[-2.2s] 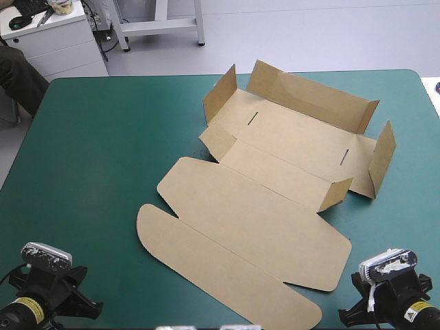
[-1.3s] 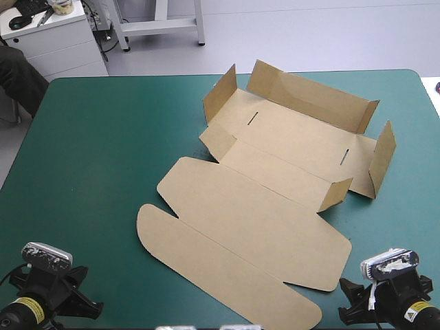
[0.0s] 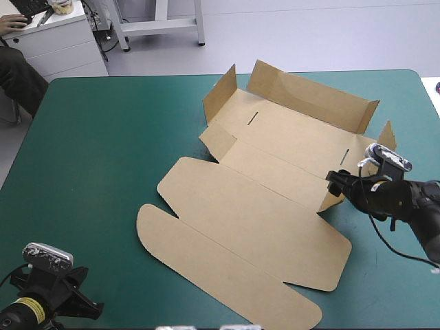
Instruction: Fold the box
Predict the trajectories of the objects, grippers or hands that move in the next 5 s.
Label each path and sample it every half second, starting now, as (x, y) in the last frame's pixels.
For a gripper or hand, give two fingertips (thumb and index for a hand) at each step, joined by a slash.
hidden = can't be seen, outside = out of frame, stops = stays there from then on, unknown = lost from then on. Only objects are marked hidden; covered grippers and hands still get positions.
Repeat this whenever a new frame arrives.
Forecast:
brown cardboard box: (267, 191) (267, 191) (271, 184) (276, 176) (279, 168) (253, 181) (238, 207) (238, 222) (239, 227) stops
left gripper: (87, 270)/(95, 303) (87, 270)/(95, 303) (84, 263)/(94, 300) (81, 255)/(92, 296) (78, 247)/(91, 292) (77, 241)/(89, 289) (78, 242)/(89, 289) (79, 243)/(90, 290) (79, 244)/(91, 290) (79, 244)/(91, 290) (86, 235)/(100, 276)
right gripper: (330, 187)/(331, 177) (329, 184)/(332, 179) (327, 160)/(329, 157) (323, 132)/(326, 129) (318, 104)/(320, 101) (272, 109)/(273, 106) (237, 136)/(238, 132) (227, 153)/(230, 142) (236, 147)/(243, 130) (261, 142)/(273, 122) (294, 174)/(314, 151)
person's hand: (22, 30)/(27, 24) (24, 30)/(28, 25) (22, 24)/(27, 19) (19, 17)/(25, 12) (16, 11)/(23, 5) stops

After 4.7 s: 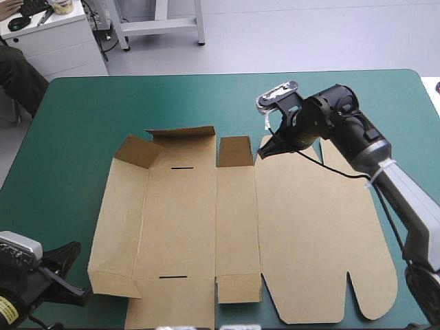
left gripper: (79, 244)/(91, 290) (90, 230)/(104, 269) (113, 200)/(130, 231) (117, 173)/(135, 195) (77, 163)/(98, 174) (46, 165)/(66, 167) (55, 167)/(72, 178) (87, 203)/(101, 208) (110, 222)/(123, 221) (122, 235)/(134, 230) (126, 239)/(130, 237)
right gripper: (271, 142)/(285, 122) (305, 189)/(328, 164) (333, 233)/(353, 210) (343, 253)/(360, 230) (344, 255)/(361, 231) (344, 257)/(361, 234) (345, 260)/(362, 236) (344, 259)/(360, 233) stops

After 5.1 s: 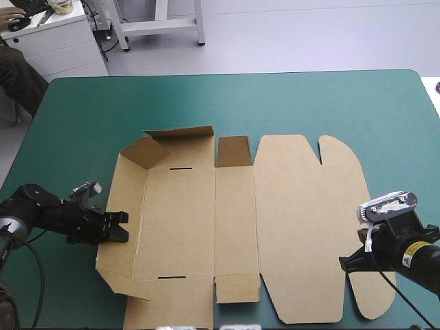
brown cardboard box: (239, 226) (245, 220) (245, 203) (254, 200) (257, 204) (258, 208) (259, 212) (256, 212) stops
left gripper: (126, 239)/(129, 237) (132, 217)/(134, 215) (144, 158)/(146, 157) (186, 137)/(188, 139) (203, 136)/(204, 138) (215, 138)/(217, 141) (226, 140)/(227, 143) (222, 140)/(223, 143) stops
right gripper: (344, 259)/(360, 232) (344, 258)/(360, 231) (349, 252)/(367, 222) (372, 243)/(397, 205) (376, 244)/(402, 208) (378, 247)/(404, 214) (379, 250)/(405, 219) (377, 246)/(404, 214) (367, 205)/(387, 174) (350, 134)/(358, 111) (338, 116)/(343, 99)

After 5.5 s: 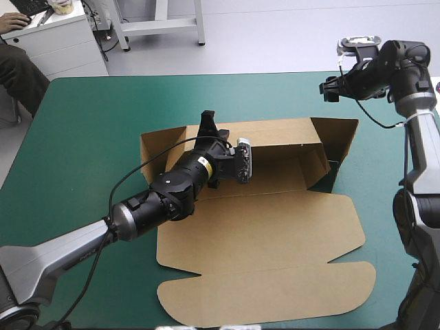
brown cardboard box: (253, 214) (253, 215) (252, 217) (245, 218) (237, 219) (231, 220) (222, 218) (222, 216) (224, 215) (213, 209) (209, 208)
left gripper: (219, 141)/(220, 144) (218, 140)/(219, 143) (217, 140)/(218, 142) (216, 139)/(217, 142) (215, 139)/(216, 142) (214, 139)/(216, 142) (214, 139)/(216, 142) (212, 138)/(213, 141) (211, 138)/(212, 140) (184, 136)/(184, 139) (176, 136)/(176, 139)
right gripper: (326, 98)/(328, 85) (328, 112)/(331, 102) (330, 126)/(333, 118) (331, 140)/(334, 132) (332, 153)/(334, 146) (333, 163)/(335, 157) (331, 184)/(333, 179) (314, 216)/(315, 212) (312, 221)/(312, 217) (330, 179)/(331, 174) (329, 128)/(329, 123)

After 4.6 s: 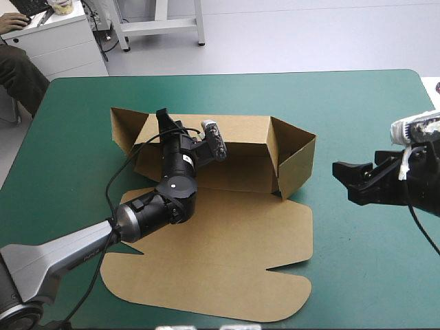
brown cardboard box: (210, 208) (208, 208) (207, 208) (206, 208) (206, 208) (204, 209) (203, 209) (201, 209) (201, 209) (203, 208) (211, 207)
left gripper: (178, 135)/(179, 138) (175, 136)/(176, 139) (179, 137)/(180, 140) (185, 138)/(186, 141) (185, 138)/(186, 141) (186, 138)/(187, 140) (187, 137)/(188, 140) (188, 137)/(189, 140) (188, 137)/(189, 140) (189, 137)/(190, 140) (194, 139)/(194, 142)
right gripper: (333, 171)/(334, 166) (327, 119)/(328, 114) (319, 92)/(320, 88) (309, 102)/(309, 98) (298, 115)/(299, 111) (293, 134)/(294, 130) (288, 153)/(289, 149) (282, 170)/(283, 165) (269, 176)/(270, 171) (253, 171)/(255, 167) (265, 162)/(269, 159)

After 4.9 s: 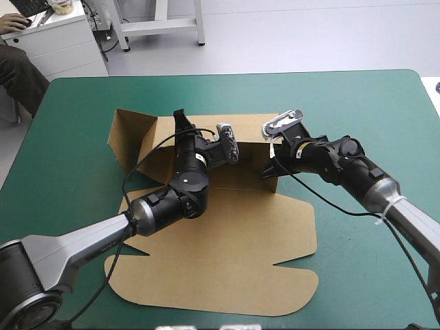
brown cardboard box: (209, 207) (222, 204) (257, 194) (272, 187) (279, 183) (278, 184) (277, 193) (276, 208) (275, 224) (270, 223) (259, 220)
left gripper: (192, 138)/(193, 141) (200, 138)/(203, 148) (214, 129)/(226, 170) (209, 127)/(227, 176) (196, 117)/(220, 165) (147, 103)/(172, 135) (111, 105)/(135, 128) (106, 117)/(129, 143) (101, 130)/(122, 158) (106, 132)/(126, 157) (108, 134)/(126, 159)
right gripper: (263, 162)/(267, 159) (276, 158)/(280, 156) (305, 148)/(308, 146) (323, 143)/(326, 142) (331, 141)/(334, 141) (330, 142)/(333, 141) (329, 145)/(332, 144) (328, 149)/(331, 148) (327, 154)/(329, 152) (314, 145)/(317, 143) (288, 140)/(292, 138)
person's hand: (21, 31)/(26, 26) (21, 28)/(26, 24) (21, 29)/(27, 25) (21, 29)/(27, 24) (21, 29)/(27, 24) (16, 20)/(23, 14) (13, 15)/(20, 9) (15, 19)/(21, 13) (17, 23)/(22, 18) (21, 27)/(26, 23) (21, 28)/(26, 24)

